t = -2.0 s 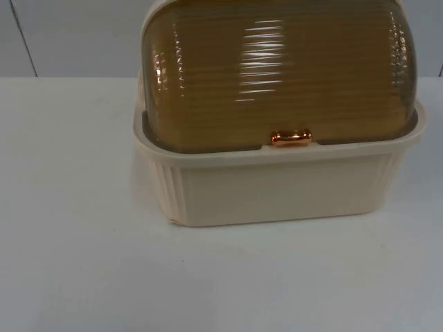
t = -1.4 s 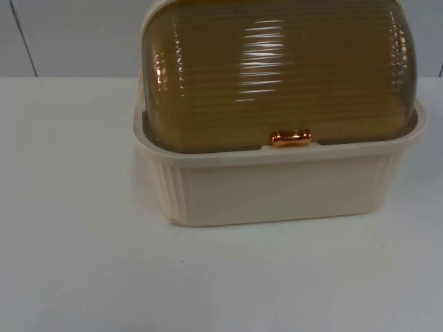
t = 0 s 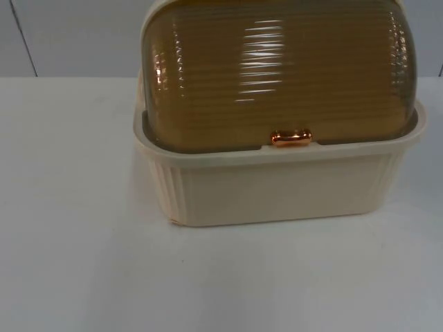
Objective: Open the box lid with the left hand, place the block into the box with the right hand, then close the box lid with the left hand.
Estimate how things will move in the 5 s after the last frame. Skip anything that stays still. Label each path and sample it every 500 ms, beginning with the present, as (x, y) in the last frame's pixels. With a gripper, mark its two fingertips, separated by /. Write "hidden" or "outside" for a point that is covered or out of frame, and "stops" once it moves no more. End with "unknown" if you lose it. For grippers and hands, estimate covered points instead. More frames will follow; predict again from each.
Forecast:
left gripper: outside outside outside outside (202, 59)/(170, 0) (284, 151)/(284, 52) (281, 193)/(281, 96) (286, 185)/(286, 123) (289, 166)/(289, 142) (283, 156)/(282, 149) (299, 145)/(298, 138)

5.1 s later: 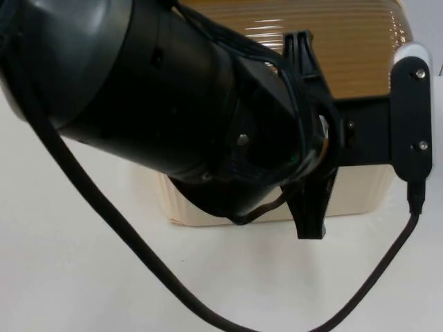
translucent amber box lid: (280, 73) (280, 73) (280, 73) (280, 72) (280, 69) (280, 59) (280, 42) (278, 27) stops
left gripper: (302, 143)/(301, 136) (294, 143)/(293, 136) (292, 147)/(292, 140) (289, 145)/(289, 138) (283, 138)/(283, 131) (277, 119)/(278, 112) (279, 83)/(280, 76) (264, 36)/(264, 29) (251, 12)/(251, 5) outside outside

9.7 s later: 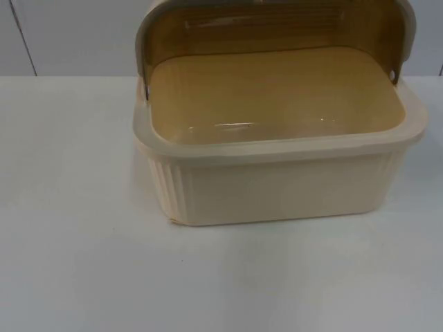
red block: hidden hidden hidden hidden hidden (384, 10) (343, 47) (312, 69) (304, 70) (307, 138) (307, 141)
right gripper: outside outside outside outside outside (367, 10)/(370, 14) (324, 55)/(328, 58) (290, 80)/(296, 83) (282, 80)/(288, 83) (277, 76)/(267, 89) (293, 55)/(278, 79)

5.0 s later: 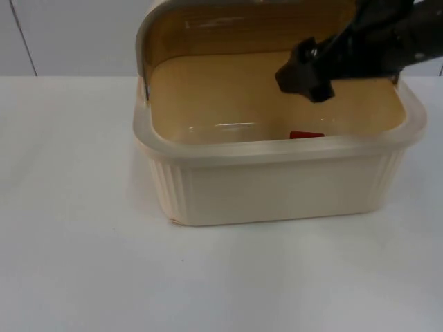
right gripper: (293, 55)/(278, 79) (382, 58)/(369, 73) outside outside outside outside outside outside outside outside outside

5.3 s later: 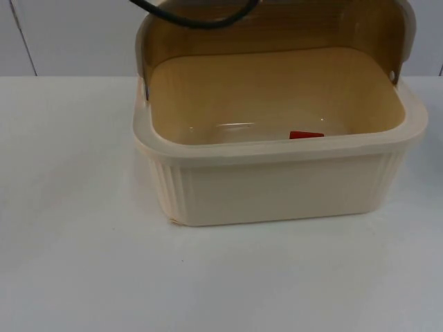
translucent amber box lid: (276, 26) (276, 26) (276, 26) (276, 26) (277, 24) (278, 22) (280, 73) stops
left gripper: outside outside outside outside outside (284, 10)/(282, 3) (299, 86)/(298, 80) outside outside outside outside

